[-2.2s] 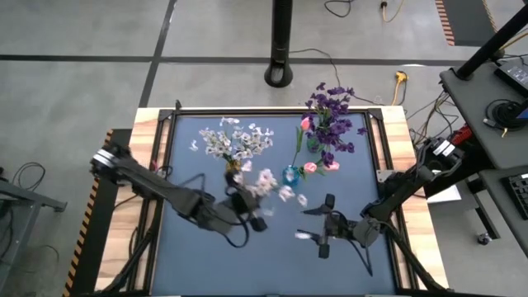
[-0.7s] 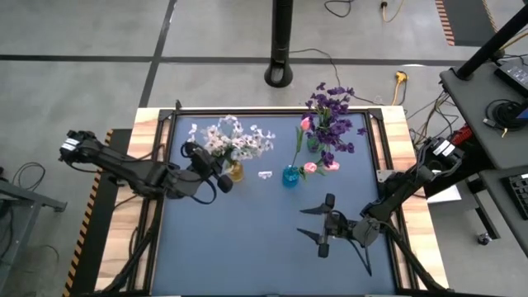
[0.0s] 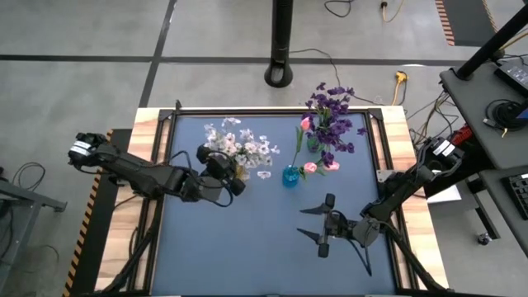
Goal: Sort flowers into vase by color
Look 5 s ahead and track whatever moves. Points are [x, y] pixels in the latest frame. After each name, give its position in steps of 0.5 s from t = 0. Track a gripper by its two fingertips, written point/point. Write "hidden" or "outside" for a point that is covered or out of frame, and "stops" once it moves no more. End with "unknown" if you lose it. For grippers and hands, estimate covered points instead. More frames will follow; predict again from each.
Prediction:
robot's left gripper: [239, 155]/[239, 155] [242, 158]/[242, 158] [239, 156]/[242, 159] [235, 152]/[245, 162] [230, 156]/[238, 171] [218, 146]/[226, 162] [207, 190]/[209, 210] [194, 238]/[195, 256] [221, 240]/[221, 241] [227, 249]/[227, 249] [215, 222]/[215, 222]
robot's right gripper: [297, 228]/[300, 212] [297, 228]/[300, 212] [297, 228]/[300, 212] [297, 228]/[300, 212] [297, 228]/[300, 212] [297, 228]/[300, 212] [306, 231]/[307, 213] [325, 227]/[323, 210] [313, 224]/[308, 209] [321, 218]/[316, 203] [339, 200]/[334, 185]

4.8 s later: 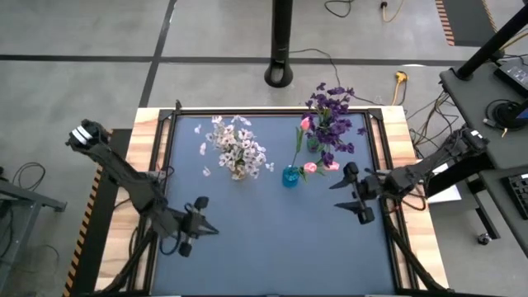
robot's left gripper: [220, 236]/[220, 236] [211, 210]/[211, 210] [204, 201]/[204, 201] [204, 183]/[204, 183] [202, 169]/[202, 169] stops
robot's right gripper: [334, 204]/[330, 189] [342, 194]/[338, 178] [335, 186]/[333, 172] [332, 183]/[332, 169] [331, 169]/[334, 157] stops

